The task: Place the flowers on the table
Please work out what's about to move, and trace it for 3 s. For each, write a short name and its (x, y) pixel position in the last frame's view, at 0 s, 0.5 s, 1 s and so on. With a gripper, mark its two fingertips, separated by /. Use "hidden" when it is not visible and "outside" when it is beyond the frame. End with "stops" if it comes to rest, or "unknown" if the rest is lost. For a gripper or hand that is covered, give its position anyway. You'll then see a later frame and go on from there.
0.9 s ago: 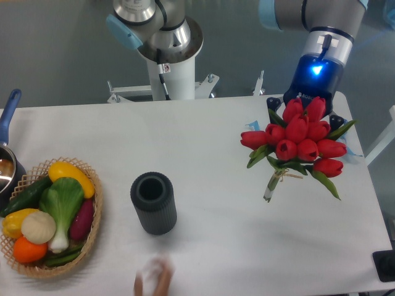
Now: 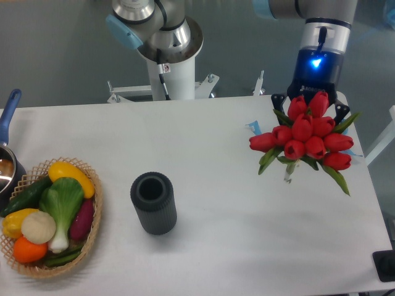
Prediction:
red tulip bouquet: (304, 140) (287, 168) (276, 201) (272, 227) (272, 233) stops
gripper: (305, 154)/(289, 151) (300, 167)/(286, 163) (291, 192)/(279, 186) (284, 221)/(273, 214) (289, 230)/(264, 213) (307, 216)/(273, 201) (346, 155)/(309, 139)

